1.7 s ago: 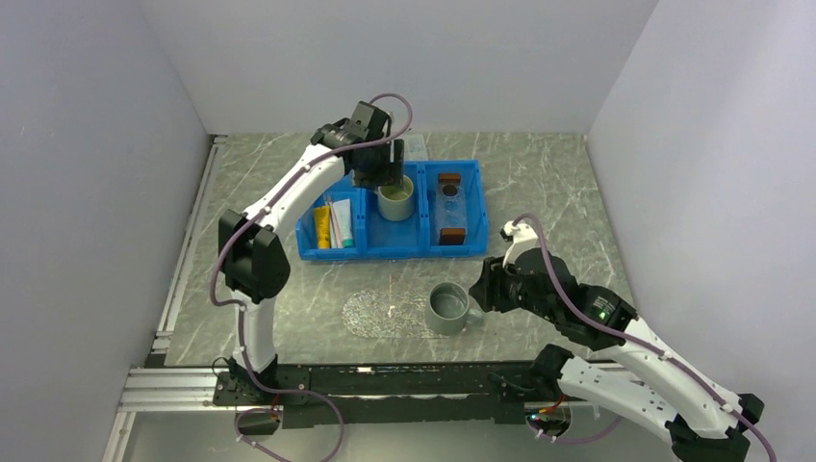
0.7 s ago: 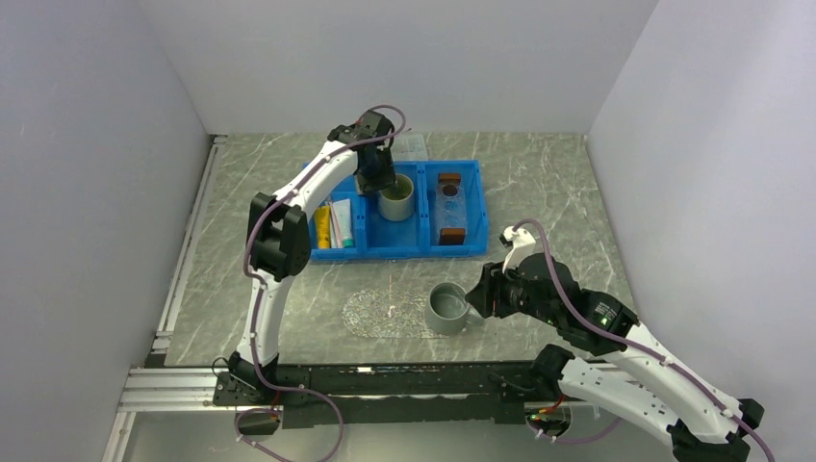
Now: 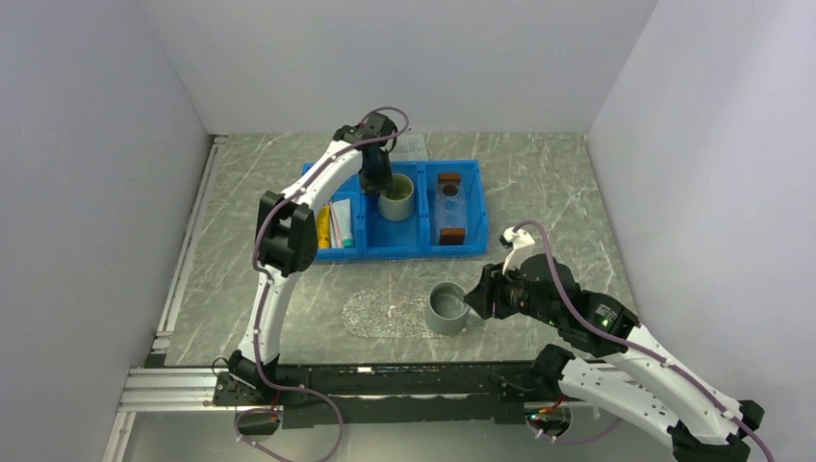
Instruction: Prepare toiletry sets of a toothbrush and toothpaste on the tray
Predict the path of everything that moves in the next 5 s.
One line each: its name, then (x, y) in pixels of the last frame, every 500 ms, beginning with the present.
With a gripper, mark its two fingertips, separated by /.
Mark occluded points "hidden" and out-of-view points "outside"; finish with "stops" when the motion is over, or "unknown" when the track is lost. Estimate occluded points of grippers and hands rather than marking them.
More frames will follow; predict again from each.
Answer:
green mug: (396, 198) (396, 200) (395, 202) (397, 195) (391, 199) (365, 240) (344, 283) (350, 298) (357, 301) (362, 305) (361, 309)
robot's left gripper: (377, 197)/(388, 195) (378, 198)/(382, 197) (378, 198)/(380, 198) (376, 191)/(378, 191) (375, 189)/(377, 189) (335, 238)/(338, 238) (318, 280)/(321, 281) (326, 297)/(329, 297) (335, 296)/(338, 296) (339, 300)/(342, 300) (339, 303)/(341, 303)

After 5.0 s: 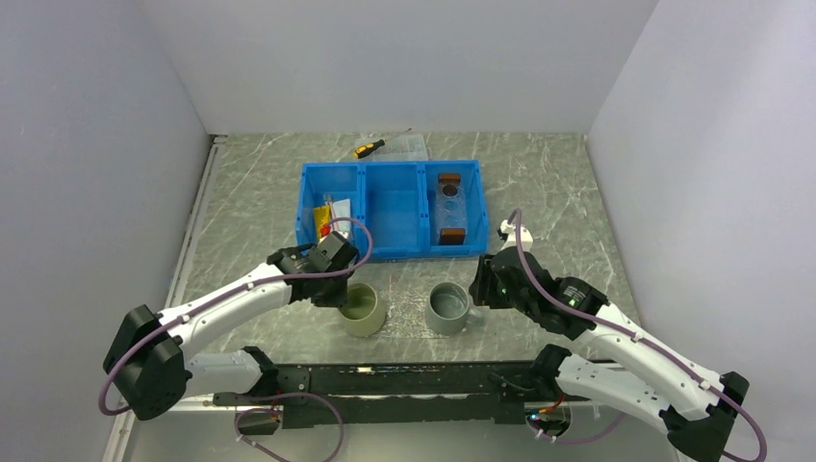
robot's left gripper: (339, 303)/(341, 303) (341, 302)/(344, 302) (343, 301)/(346, 301) (341, 301)/(345, 301) (343, 298)/(346, 298) (344, 297)/(347, 298) (344, 297)/(348, 298) (339, 291)/(354, 293) (326, 277)/(355, 281) (304, 273)/(343, 282) (300, 278)/(335, 290)
robot's right gripper: (471, 288)/(487, 288) (472, 291)/(488, 291) (471, 291)/(489, 291) (471, 292)/(490, 292) (471, 292)/(491, 292) (471, 292)/(491, 292) (471, 293)/(491, 293) (470, 292)/(490, 292) (457, 270)/(478, 269) (452, 235)/(471, 234) (438, 218)/(455, 218)

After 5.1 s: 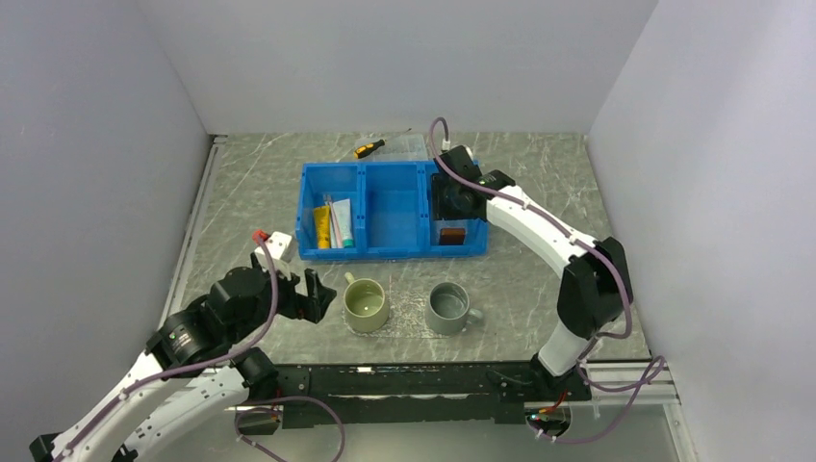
clear holder with brown wooden ends: (450, 209) (450, 209) (450, 209) (449, 209) (450, 208) (454, 202) (457, 197) (436, 218) (421, 254) (411, 283) (409, 295)
robot's right gripper: (436, 215)/(453, 215) (435, 210)/(450, 210) (433, 205)/(447, 205) (436, 208)/(447, 208) (437, 208)/(445, 208) (442, 202)/(450, 202) (445, 187)/(452, 187) (418, 207)/(427, 206) (404, 241)/(413, 240) (395, 272)/(404, 271) (396, 284)/(404, 283)

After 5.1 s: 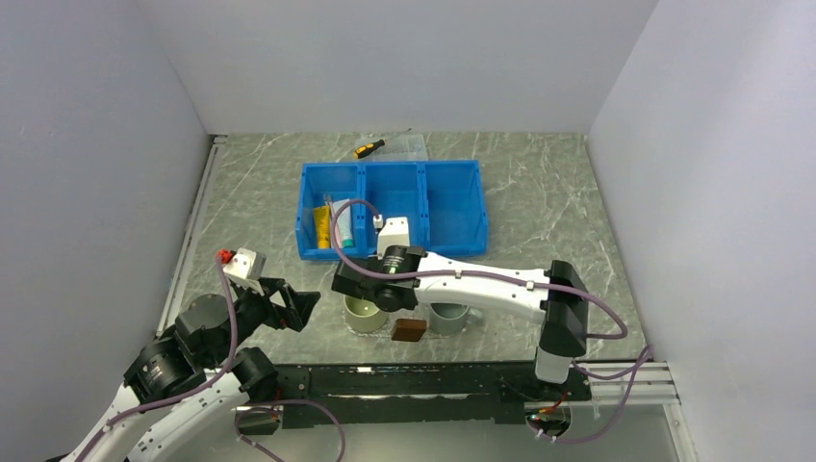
clear holder with brown wooden ends: (409, 297) (409, 302) (407, 309) (400, 311) stops
robot's right gripper: (395, 286)/(403, 285) (393, 293)/(401, 292) (398, 297)/(399, 297) (399, 298)/(399, 298) (403, 302)/(410, 302) (405, 306)/(414, 306) (406, 308)/(419, 310) (406, 316)/(419, 318) (406, 326)/(418, 328) stops

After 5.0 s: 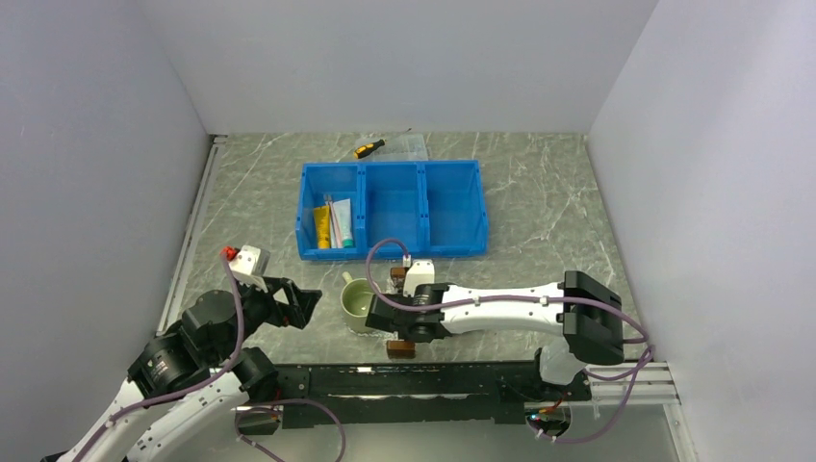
robot's left gripper: (285, 280)/(319, 290) (285, 280)/(320, 290) (286, 280)/(322, 290) (286, 280)/(322, 290) (287, 280)/(322, 290) (287, 280)/(322, 290) (288, 280)/(323, 290) (290, 280)/(326, 290) (297, 262)/(336, 271) (304, 232)/(342, 233) (315, 217)/(343, 214)
robot's right gripper: (410, 327)/(419, 327) (411, 323)/(419, 322) (410, 323)/(419, 322) (411, 323)/(420, 323) (412, 323)/(421, 323) (411, 322)/(426, 322) (406, 317)/(424, 317) (401, 300)/(421, 298) (412, 284)/(432, 281) (429, 294)/(448, 291) (437, 298)/(456, 295)

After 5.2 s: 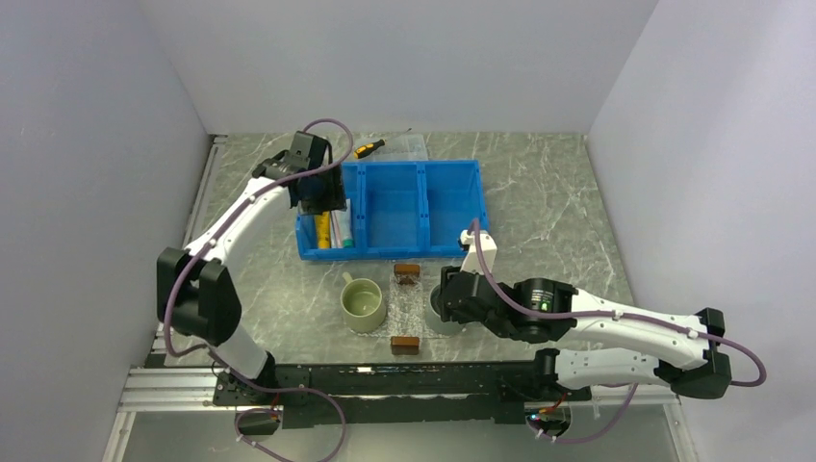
white toothpaste tube with teal cap: (343, 222) (343, 222) (343, 222) (343, 222) (343, 226) (344, 238) (345, 251) (348, 269) (357, 302) (359, 314) (360, 315)
robot's left gripper: (322, 212)/(344, 208) (329, 220)/(345, 217) (339, 230)/(354, 226) (345, 228)/(351, 227) (341, 224)/(346, 224) (329, 201)/(334, 200) (319, 224)/(323, 224) (339, 279)/(342, 281) (350, 313)/(352, 316) (352, 321)/(354, 324) (352, 319)/(354, 322)
robot's right gripper: (438, 299)/(457, 296) (442, 302)/(461, 299) (443, 304)/(462, 300) (444, 304)/(463, 301) (445, 304)/(464, 301) (444, 302)/(463, 299) (423, 302)/(444, 296) (400, 287)/(418, 282) (382, 287)/(399, 284) (368, 299)/(385, 299) (365, 303)/(371, 304)

